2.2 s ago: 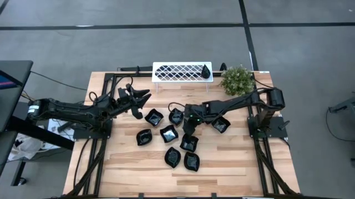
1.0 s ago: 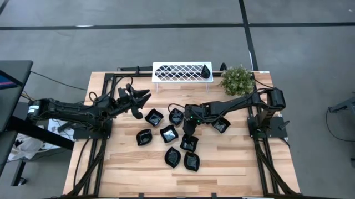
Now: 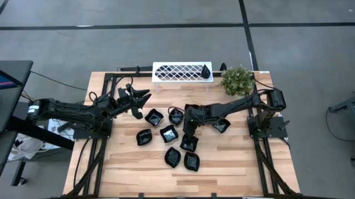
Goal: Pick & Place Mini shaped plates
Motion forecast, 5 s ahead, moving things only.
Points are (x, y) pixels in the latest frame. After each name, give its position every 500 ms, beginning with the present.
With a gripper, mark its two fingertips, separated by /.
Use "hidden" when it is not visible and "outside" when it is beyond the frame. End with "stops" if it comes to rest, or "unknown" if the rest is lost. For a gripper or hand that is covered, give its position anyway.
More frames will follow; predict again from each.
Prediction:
black teardrop mini plate: hidden hidden hidden hidden hidden (191, 114) (197, 85) (202, 68) (203, 69) stops
robot's right gripper: (187, 125)/(190, 121) (188, 125)/(191, 122) (188, 125)/(191, 123) (189, 124)/(190, 124) (190, 123)/(190, 123) (189, 114)/(189, 114) (199, 85)/(199, 85) (205, 67)/(205, 67) (208, 67)/(208, 67) (210, 68)/(210, 68) (209, 68)/(212, 66)

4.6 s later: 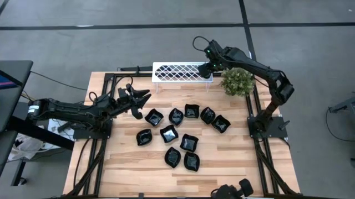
robot's left gripper: (150, 91)/(151, 94) (150, 91)/(151, 94) (153, 95)/(154, 99) (155, 111)/(155, 116) (164, 123)/(164, 128) (155, 120)/(155, 124) (151, 118)/(151, 122) (154, 122)/(154, 126) (162, 139)/(160, 144) stops
robot's right gripper: (209, 68)/(210, 67) (211, 65)/(214, 63) (212, 73)/(215, 71) (204, 117)/(206, 114) (202, 133)/(202, 129) (205, 140)/(205, 136) (205, 140)/(205, 136) (205, 143)/(205, 139) (200, 145)/(200, 141) (200, 122)/(202, 119) (205, 116)/(207, 113)

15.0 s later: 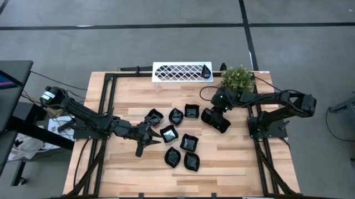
black leaf-shaped mini plate: (209, 116) (208, 117) (208, 117) (208, 117) (208, 117) (208, 117) (208, 117) (202, 106) (194, 93) (192, 83) (192, 75)
robot's right gripper: (210, 112)/(211, 109) (209, 113)/(210, 110) (209, 113)/(210, 109) (208, 113)/(209, 109) (207, 115)/(209, 111) (208, 114)/(209, 111) (208, 112)/(208, 112) (207, 109)/(207, 109) (198, 91)/(198, 91) (189, 64)/(189, 64) (193, 63)/(194, 63)

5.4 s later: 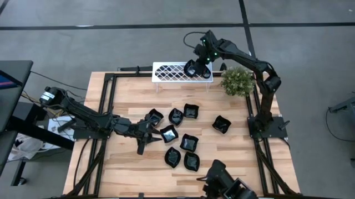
robot's left gripper: (163, 135)/(162, 139) (163, 135)/(162, 139) (163, 135)/(162, 139) (166, 137)/(165, 142) (172, 136)/(172, 140) stops
robot's right gripper: (193, 65)/(195, 63) (194, 65)/(195, 61) (198, 58)/(200, 53) (198, 103)/(198, 97) (204, 133)/(204, 128) (202, 151)/(202, 145) (200, 156)/(200, 150) (197, 158)/(197, 153) (195, 162)/(196, 157) (196, 159)/(197, 154) (196, 156)/(197, 151)

